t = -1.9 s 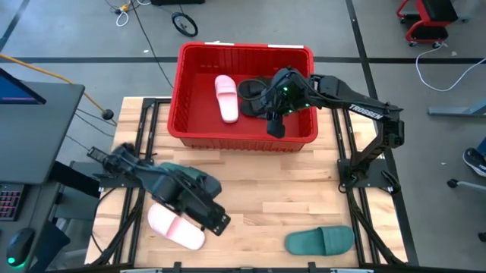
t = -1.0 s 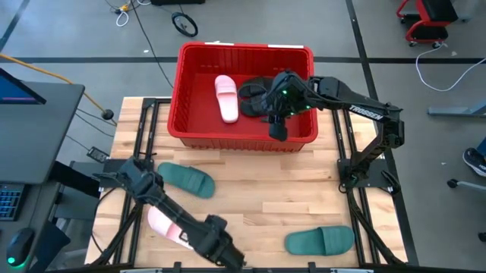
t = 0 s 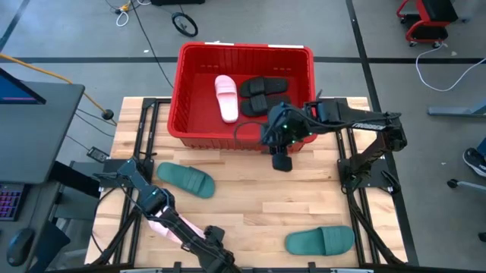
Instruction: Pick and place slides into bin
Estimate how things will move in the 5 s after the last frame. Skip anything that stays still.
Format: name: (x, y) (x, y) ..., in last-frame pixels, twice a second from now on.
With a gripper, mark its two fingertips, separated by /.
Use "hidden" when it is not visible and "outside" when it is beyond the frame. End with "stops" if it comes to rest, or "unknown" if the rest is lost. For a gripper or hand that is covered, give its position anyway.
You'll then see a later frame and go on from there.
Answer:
pink slide: (176, 227) (178, 227) (180, 230) (189, 236) (217, 236) (265, 231) (265, 231) (265, 231) (264, 229) (257, 221) (250, 214)
robot's left gripper: (199, 245)/(207, 248) (198, 246)/(207, 249) (203, 247)/(203, 247) (204, 258)/(204, 258) (219, 232)/(219, 232) (228, 183)/(228, 183) (246, 207)/(248, 210) (260, 219)/(264, 232) (258, 226)/(261, 236) (255, 217)/(259, 226) (246, 208)/(250, 215)
robot's right gripper: (261, 153)/(260, 146) (261, 158)/(260, 150) (261, 158)/(260, 150) (263, 159)/(262, 152) (273, 178)/(271, 170) (280, 196)/(277, 188) (288, 205)/(285, 198) (296, 213)/(294, 205) (299, 219)/(296, 211) stops

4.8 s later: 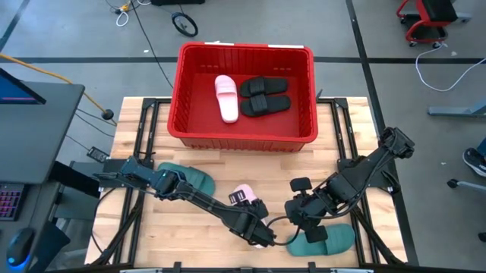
pink slide: (252, 216) (247, 210) (242, 212) (238, 221) (233, 192) (212, 107) (212, 89) (202, 91) (201, 96) stops
robot's left gripper: (246, 207)/(249, 215) (241, 202)/(244, 207) (237, 203)/(237, 203) (233, 217)/(233, 217) (227, 178)/(227, 178) (200, 86)/(200, 87) (213, 74)/(213, 74) (202, 78)/(202, 78) (198, 87)/(198, 87) (200, 82)/(202, 85) (206, 81)/(210, 87)
robot's right gripper: (297, 220)/(295, 212) (297, 220)/(295, 212) (297, 220)/(295, 212) (297, 220)/(295, 212) (291, 212)/(289, 204) (274, 188)/(274, 180) (268, 160)/(269, 153) (267, 154)/(269, 147) (255, 151)/(258, 144) (249, 150)/(251, 143) (249, 150)/(251, 143)

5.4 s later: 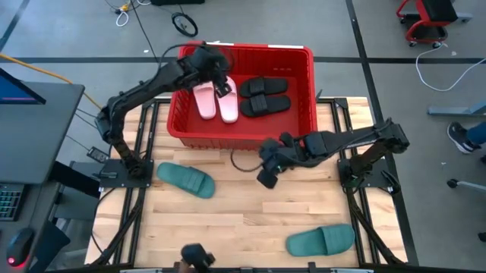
green slide: (320, 241) (320, 241) (314, 239) (300, 235) (289, 231) (288, 231) (288, 231) (284, 229) (278, 227) (273, 226) (267, 225)
robot's left gripper: (222, 66)/(227, 74) (240, 78)/(245, 86) (250, 118)/(253, 127) (250, 135)/(253, 144) stops
robot's right gripper: (261, 164)/(264, 158) (293, 220)/(297, 215) (324, 249)/(329, 245) (315, 246)/(320, 244) (292, 237)/(297, 234) (309, 246)/(314, 242) (308, 237)/(313, 234) (301, 236)/(306, 232) (292, 232)/(298, 228) (286, 222)/(288, 222) (281, 221)/(281, 221)

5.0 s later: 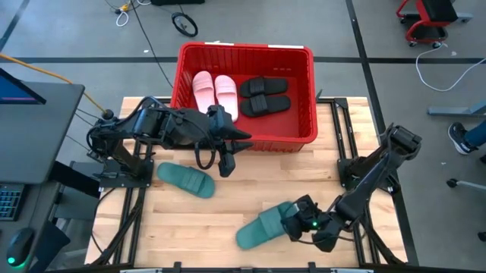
green slide: (267, 225) (273, 191) (286, 131) (292, 121) (292, 120) (287, 124) (280, 125) (274, 125) stops
robot's left gripper: (251, 138)/(253, 145) (250, 136)/(251, 143) (239, 136)/(239, 141) (237, 135)/(238, 140) (238, 136)/(238, 139) (237, 136)/(238, 140) (237, 137)/(238, 139) (237, 137)/(238, 139) (237, 137)/(238, 139) (237, 137)/(238, 139) (235, 140)/(236, 142)
robot's right gripper: (281, 221)/(281, 221) (286, 193)/(286, 193) (299, 137)/(299, 137) (294, 118)/(294, 118) (283, 124)/(283, 124) (286, 120)/(286, 120) (273, 115)/(273, 115) (275, 121)/(276, 121) (277, 120)/(282, 119) (276, 112)/(281, 112) (267, 112)/(271, 111)

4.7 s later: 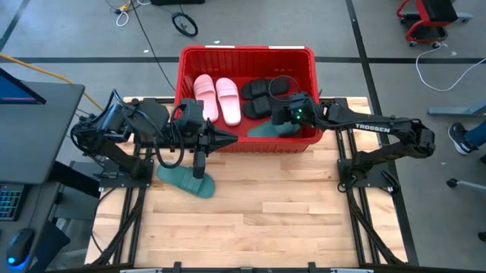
green slide: (186, 180) (186, 180) (186, 180) (186, 180) (186, 180) (187, 180) (192, 181) (194, 181) stops
robot's left gripper: (237, 139)/(237, 140) (224, 159)/(224, 161) (204, 194)/(206, 202) (180, 194)/(187, 203) (170, 177)/(177, 183) (174, 177)/(180, 182) (184, 179)/(190, 182) (189, 180)/(195, 183) (189, 181)/(195, 183) (194, 176)/(199, 178) (201, 181)/(205, 183)
robot's right gripper: (277, 111)/(282, 110) (258, 130)/(260, 128) (260, 186)/(260, 180) (263, 194)/(263, 189) (263, 194)/(263, 188) (261, 182)/(262, 177) stops

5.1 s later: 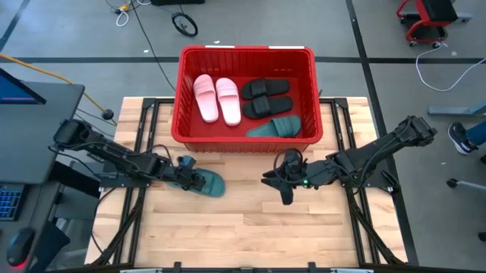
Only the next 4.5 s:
green slide: (196, 181) (222, 180) (220, 106) (221, 111) (220, 126) (220, 130) (221, 130) (221, 130) (223, 126) (222, 124)
robot's left gripper: (202, 182)/(205, 183) (228, 184)/(228, 184) (227, 114)/(227, 114) (231, 112)/(231, 112) (230, 124)/(231, 124) (231, 132)/(231, 132) (228, 132)/(233, 131) (228, 130)/(233, 127) (228, 124)/(232, 121) (228, 121)/(231, 118)
robot's right gripper: (261, 181)/(263, 176) (266, 191)/(267, 185) (269, 195)/(271, 189) (269, 192)/(271, 186) stops

